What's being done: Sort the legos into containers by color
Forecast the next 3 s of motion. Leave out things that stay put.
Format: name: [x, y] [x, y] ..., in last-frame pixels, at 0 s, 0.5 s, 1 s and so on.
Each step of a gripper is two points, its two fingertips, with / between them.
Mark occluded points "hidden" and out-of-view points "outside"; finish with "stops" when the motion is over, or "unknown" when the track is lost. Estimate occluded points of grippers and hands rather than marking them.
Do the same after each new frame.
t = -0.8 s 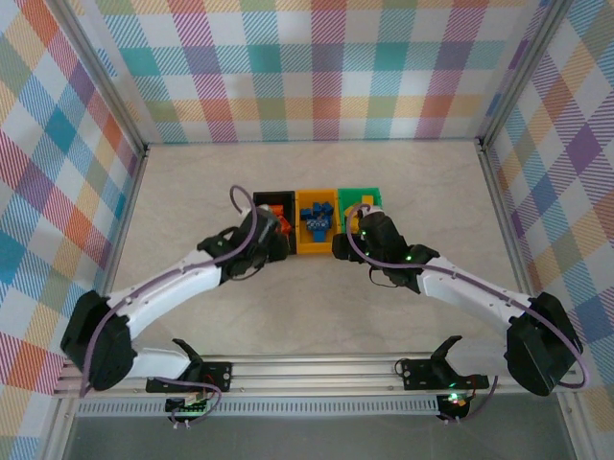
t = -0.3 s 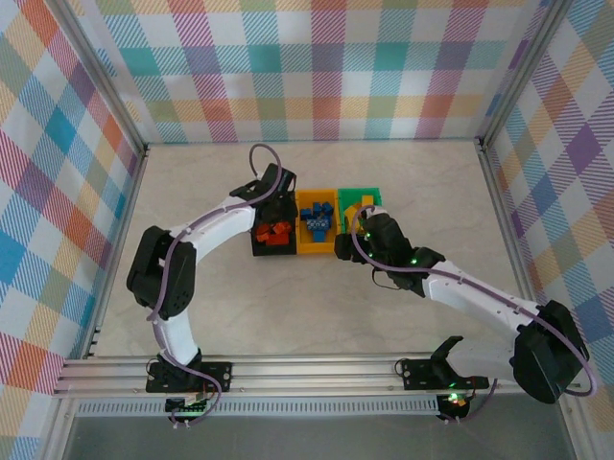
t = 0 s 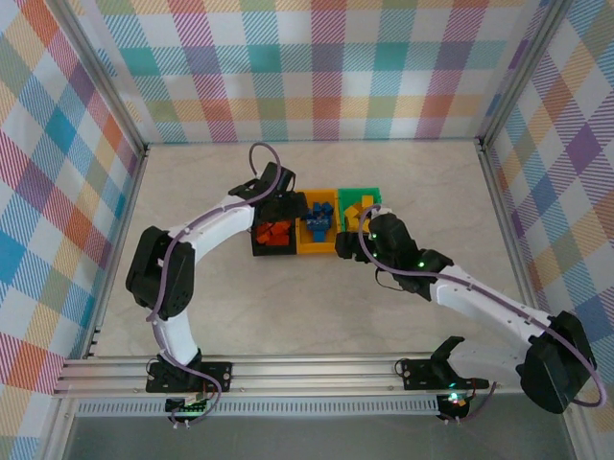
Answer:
robot's left gripper: [267, 213]/[298, 206] [221, 205]/[255, 196] [180, 230]/[213, 223] [189, 233]/[222, 228] stops
robot's right gripper: [341, 238]/[369, 238] [356, 233]/[390, 235] [376, 232]/[411, 237] [414, 217]/[451, 228] [424, 223]/[457, 229] [406, 222]/[438, 223] [406, 221]/[438, 222]

